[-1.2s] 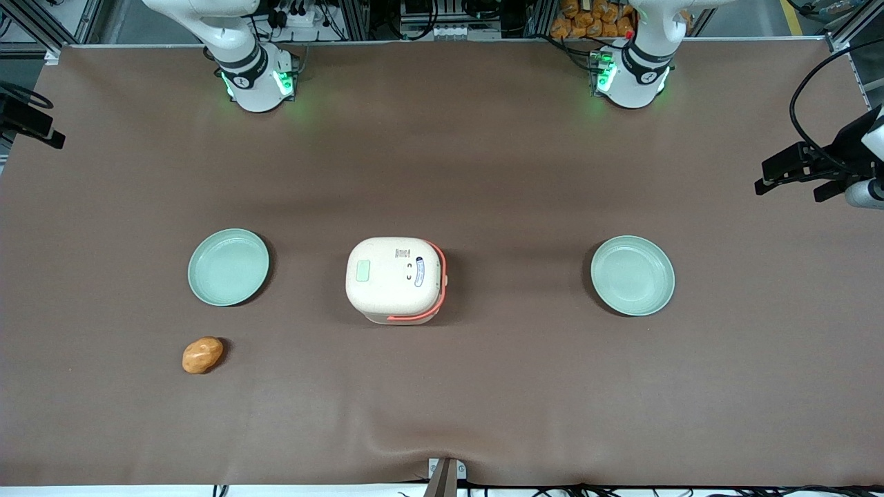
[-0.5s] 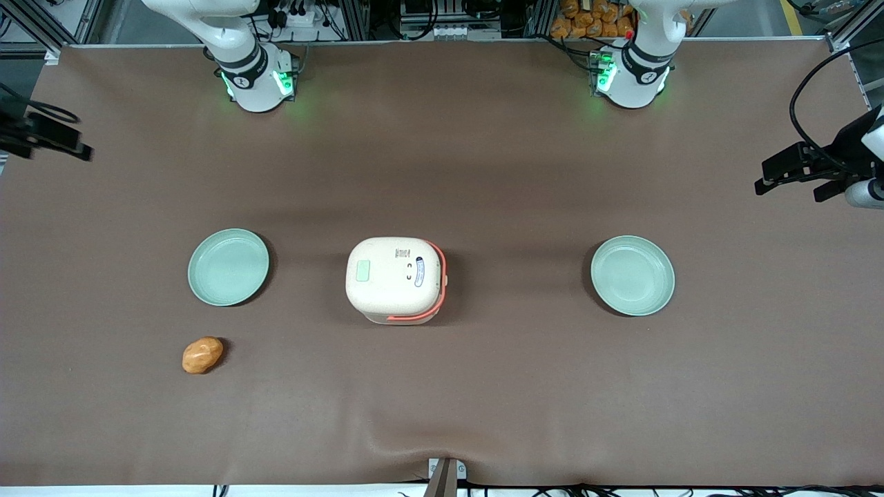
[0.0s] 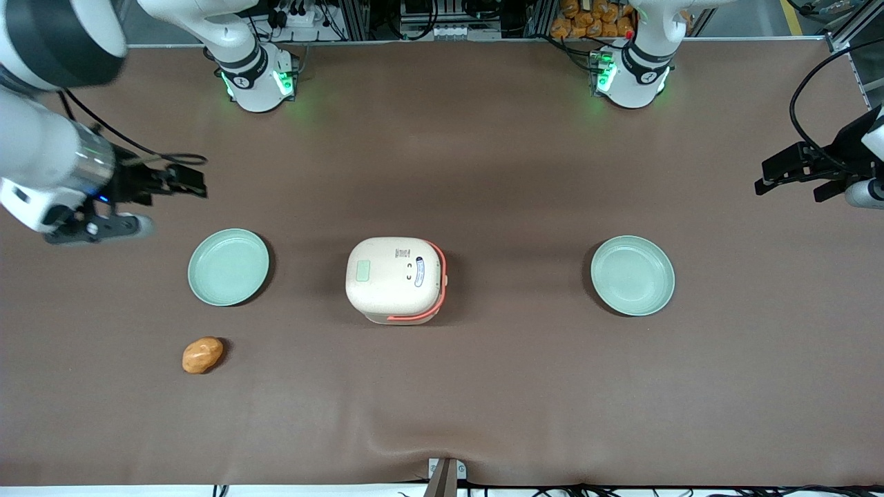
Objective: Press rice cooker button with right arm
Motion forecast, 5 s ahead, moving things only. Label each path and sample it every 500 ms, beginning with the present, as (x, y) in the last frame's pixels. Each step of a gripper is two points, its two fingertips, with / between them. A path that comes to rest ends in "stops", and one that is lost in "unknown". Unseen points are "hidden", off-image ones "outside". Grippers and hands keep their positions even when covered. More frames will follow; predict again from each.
gripper: (155, 201)/(205, 193) (227, 249)/(274, 238) (288, 261)/(311, 255) (349, 262)/(349, 262) (364, 263)/(364, 263) (360, 272)/(360, 272) (362, 272)/(362, 272) (361, 272)/(361, 272) (343, 265)/(348, 264) (270, 271)/(309, 272) (172, 251)/(221, 252)

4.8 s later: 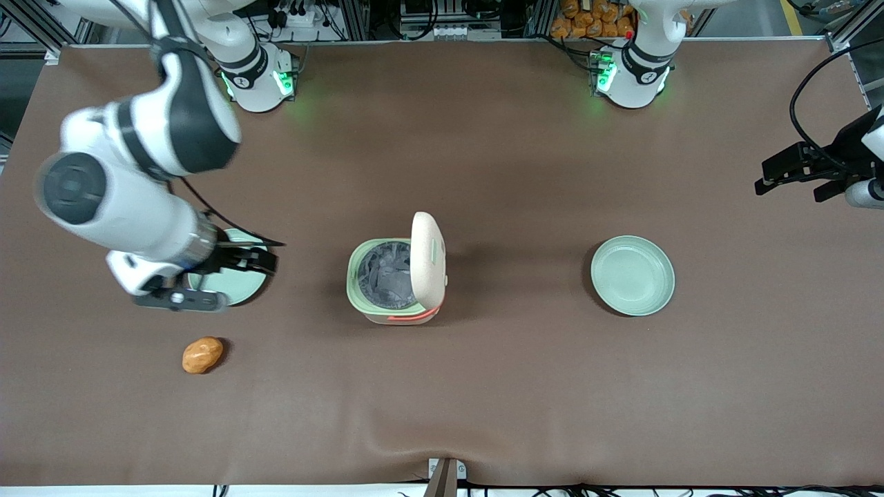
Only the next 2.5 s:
gripper: (222, 267)/(269, 270) (107, 234)/(157, 234) (26, 169)/(82, 168) (20, 152)/(77, 152) (8, 155)/(66, 157) (5, 157)/(63, 159)

